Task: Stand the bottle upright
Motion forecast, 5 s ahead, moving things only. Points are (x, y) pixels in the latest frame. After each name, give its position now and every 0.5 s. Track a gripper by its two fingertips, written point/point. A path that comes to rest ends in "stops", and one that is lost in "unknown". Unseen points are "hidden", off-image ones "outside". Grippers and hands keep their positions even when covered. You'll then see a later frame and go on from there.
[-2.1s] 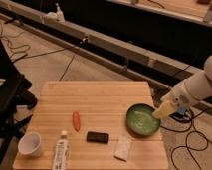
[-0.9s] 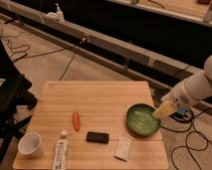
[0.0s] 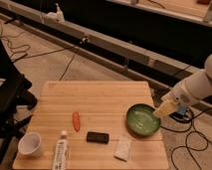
robot's right gripper: (156, 115)/(164, 99) (144, 98)/(155, 88) (131, 97)/(146, 91) (121, 100)/(137, 93) (120, 98)/(136, 91) (104, 103)/(120, 95) (90, 115)/(105, 106) (81, 123)/(96, 111) (81, 123)/(96, 111) (73, 120)/(90, 115) (68, 124)/(86, 118)

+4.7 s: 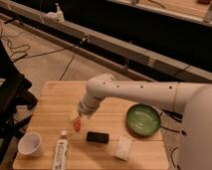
clear plastic bottle with white label: (61, 153) (61, 153) (61, 153) (61, 153) (61, 153) (61, 153) (61, 153) (61, 153) (61, 153) (70, 153) (71, 150)
robot's right gripper: (71, 122)/(88, 117) (66, 126)/(84, 119) (59, 129)/(78, 122) (58, 129)/(77, 122) (53, 134)/(71, 127) (55, 136)/(73, 130) (55, 137)/(73, 132) (54, 138)/(71, 133) (53, 139)/(70, 135) (61, 139)/(68, 137) (65, 135)/(66, 135)

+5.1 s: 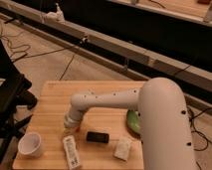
clear plastic bottle with white label: (71, 150) (71, 140) (72, 130) (73, 129) (73, 126) (78, 108) (80, 94) (78, 91) (82, 89) (88, 85) (94, 84)
robot's right gripper: (65, 134)/(66, 134) (66, 122)/(68, 121) (69, 111)/(70, 111) (69, 110)/(70, 110) (71, 107)/(72, 107) (77, 91)/(79, 91) (77, 79)/(78, 78) (76, 75)/(77, 75) (80, 73)/(81, 72) (88, 68)/(89, 67) (91, 69)/(92, 68)

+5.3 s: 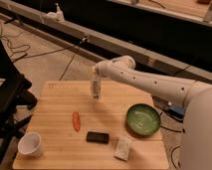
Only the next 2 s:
clear plastic bottle with white label: (96, 84) (98, 86) (99, 88) (100, 89) (100, 90)
robot's right gripper: (93, 69)/(94, 69) (97, 71)/(98, 71) (98, 73)/(99, 72) (99, 75)/(100, 74) (99, 76)/(100, 75)

